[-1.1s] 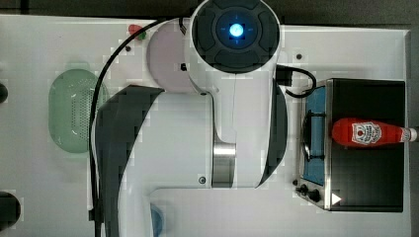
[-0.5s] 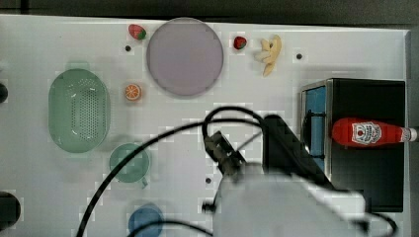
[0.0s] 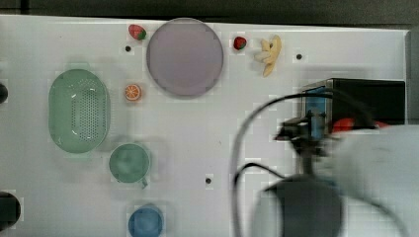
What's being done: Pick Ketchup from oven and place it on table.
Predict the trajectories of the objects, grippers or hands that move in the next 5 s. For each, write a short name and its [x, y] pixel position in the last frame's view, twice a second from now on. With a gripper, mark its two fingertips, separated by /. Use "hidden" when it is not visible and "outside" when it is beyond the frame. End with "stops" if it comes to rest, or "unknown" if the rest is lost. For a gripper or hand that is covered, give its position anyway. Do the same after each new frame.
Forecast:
red ketchup bottle: [372, 133] [372, 133] hidden hidden hidden hidden [240, 87] [238, 107] [234, 115] [226, 118] hidden
gripper: [310, 182]/[293, 140] [376, 158]/[372, 117] [378, 162]/[379, 127] [357, 150]/[357, 123] [364, 138]/[364, 114] [343, 122]/[336, 91] [217, 100]/[197, 75] [233, 142]/[220, 124] [231, 132]/[219, 115] [227, 146]/[210, 123] [229, 115]/[204, 84]

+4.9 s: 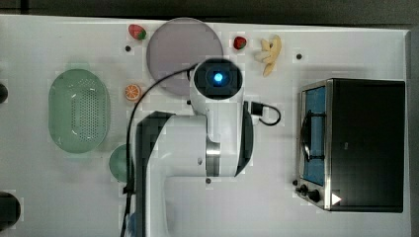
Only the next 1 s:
gripper: [225, 127]/[203, 99] [241, 115]/[212, 75] [243, 118]/[216, 81]

